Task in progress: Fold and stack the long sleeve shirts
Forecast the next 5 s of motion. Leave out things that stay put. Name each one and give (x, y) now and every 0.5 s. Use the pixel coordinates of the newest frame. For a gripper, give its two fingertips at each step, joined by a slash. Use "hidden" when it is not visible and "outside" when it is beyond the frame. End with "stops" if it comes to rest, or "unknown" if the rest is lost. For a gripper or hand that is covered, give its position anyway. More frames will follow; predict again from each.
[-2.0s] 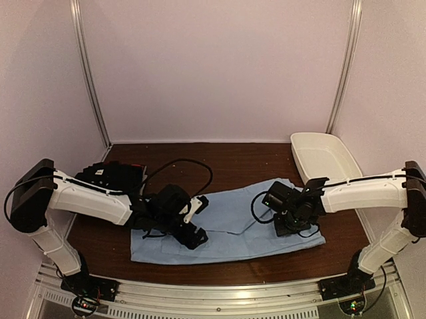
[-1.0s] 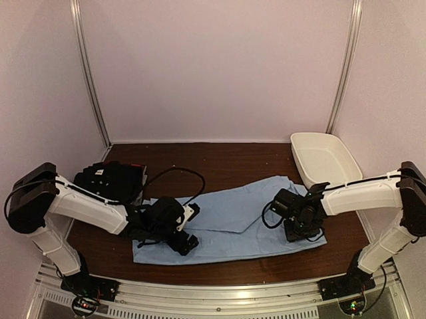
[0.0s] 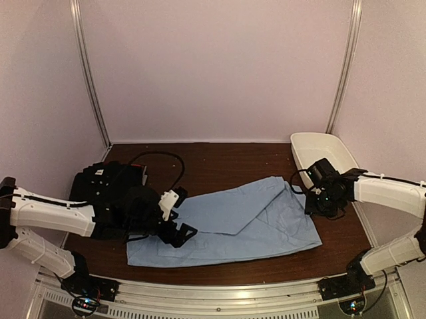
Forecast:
robot's left gripper: (177, 216)/(196, 231) (188, 218)/(206, 234) (161, 231)/(180, 239) (159, 237)/(172, 241) (156, 234)/(170, 238) (159, 233)/(169, 236) (164, 234)/(166, 234) (165, 217)/(165, 218) (157, 224)/(158, 224) (153, 231)/(154, 231) (159, 231)/(160, 231)
robot's right gripper: (306, 209)/(319, 211) (285, 224)/(297, 225) (268, 232)/(280, 231) (266, 232)/(278, 231) (266, 232)/(278, 231) (266, 233)/(278, 231) (267, 232)/(278, 231) (279, 229)/(292, 227) (291, 230)/(305, 229) (297, 232)/(311, 231) (300, 231)/(314, 230)

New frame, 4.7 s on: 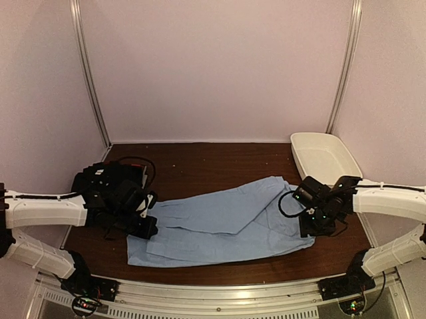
light blue long sleeve shirt: (224, 225) (223, 225) (223, 225) (223, 225) (223, 225) (223, 225) (224, 221) (228, 215) (229, 210) (228, 206) (226, 204)
robot's left gripper: (156, 231)/(156, 231) (161, 231)/(161, 231) (161, 231)/(161, 231) (168, 223)/(168, 223) (176, 207)/(176, 207) (186, 215)/(186, 215) (227, 175)/(227, 175) (250, 129)/(251, 129) (236, 110)/(236, 110) (237, 97)/(238, 97) (240, 89)/(240, 89)
robot's right gripper: (301, 233)/(315, 231) (295, 238)/(309, 238) (290, 243)/(304, 244) (280, 242)/(295, 237) (283, 246)/(297, 238) (286, 241)/(301, 235) (293, 233)/(308, 230) (299, 226)/(315, 224) (298, 225)/(316, 223) (297, 226)/(316, 224) (295, 223)/(314, 221)

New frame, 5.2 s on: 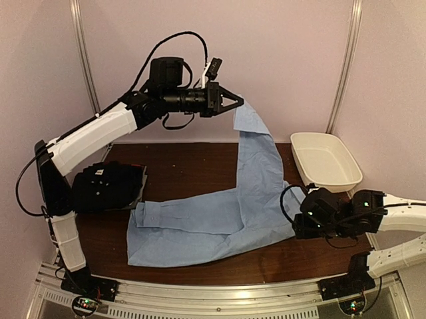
light blue long sleeve shirt: (226, 206) (226, 209) (226, 210) (227, 209) (228, 212) (222, 222) stops
robot's left gripper: (242, 103)/(242, 103) (244, 110)/(244, 110) (242, 111)/(242, 111) (242, 111)/(242, 111) (240, 130)/(240, 130) (197, 170)/(211, 171) (145, 232)/(157, 233) (142, 241)/(151, 241) (146, 243)/(150, 243) (147, 240)/(147, 240) (139, 234)/(140, 234)
robot's right gripper: (293, 225)/(313, 223) (276, 195)/(303, 191) (260, 168)/(279, 160) (282, 160)/(282, 160) (299, 163)/(299, 163) (301, 173)/(301, 173) (294, 175)/(294, 175) stops

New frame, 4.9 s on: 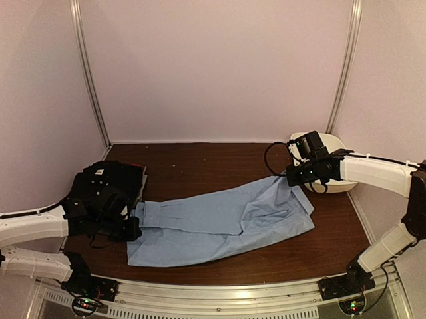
robot's left gripper: (140, 233)/(141, 233) (136, 240)/(149, 238) (140, 243)/(150, 243) (146, 245)/(150, 244) (144, 239)/(144, 239) (135, 237)/(136, 237) (132, 246)/(132, 246) (129, 242)/(138, 241) (137, 212)/(154, 210) (174, 197)/(189, 198) (190, 198)/(204, 201)
robot's right gripper: (291, 175)/(291, 175) (291, 173)/(291, 173) (291, 174)/(291, 174) (291, 174)/(291, 174) (294, 175)/(294, 175) (300, 169)/(300, 169) (299, 165)/(299, 165) (292, 164)/(292, 164) (278, 178)/(278, 178) (288, 199)/(288, 199) (299, 217)/(311, 218)

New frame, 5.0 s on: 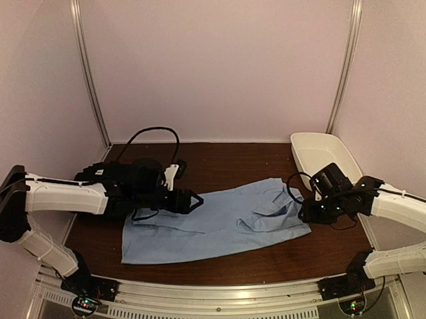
light blue long sleeve shirt: (216, 223) (216, 223) (217, 223) (218, 223) (218, 223) (218, 223) (218, 223) (218, 223) (218, 222) (222, 213) (220, 208)
robot's left gripper: (188, 199)/(203, 202) (207, 200)/(221, 204) (226, 204)/(240, 208) (250, 211)/(260, 213) (259, 219)/(268, 219) (266, 220)/(271, 219) (269, 220)/(271, 220) (273, 215)/(273, 215) (270, 201)/(271, 201) (263, 138)/(263, 139) (245, 121)/(246, 121)
robot's right gripper: (299, 216)/(311, 217) (291, 188)/(305, 188) (285, 208)/(296, 207) (287, 227)/(296, 226) (287, 228)/(296, 228) (287, 228)/(296, 228) (287, 228)/(296, 228) (288, 228)/(296, 228) (290, 210)/(303, 212) (303, 192)/(318, 195) (295, 196)/(310, 197)

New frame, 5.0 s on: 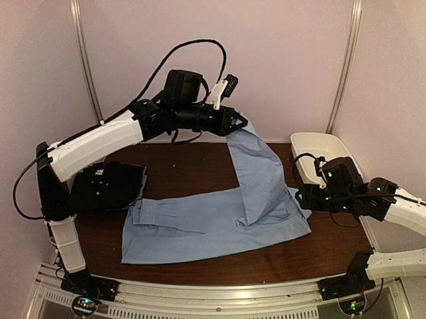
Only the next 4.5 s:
light blue long sleeve shirt: (220, 209) (222, 202) (222, 203) (221, 203) (220, 204) (219, 205) (218, 208) (217, 212) (216, 220) (216, 223)
robot's left gripper: (246, 123)/(246, 123) (254, 100)/(255, 100) (256, 106)/(256, 106) (250, 113)/(250, 113) (241, 113)/(242, 114) (231, 104)/(231, 104) (226, 122)/(226, 122) (219, 133)/(219, 134) (203, 160)/(203, 160) (172, 214)/(172, 214)
robot's right gripper: (296, 195)/(312, 197) (283, 210)/(296, 211) (272, 217)/(285, 217) (270, 203)/(282, 203) (271, 206)/(283, 206) (275, 212)/(287, 212) (275, 212)/(288, 212) (275, 211)/(288, 212) (280, 205)/(294, 206) (282, 206)/(298, 206)

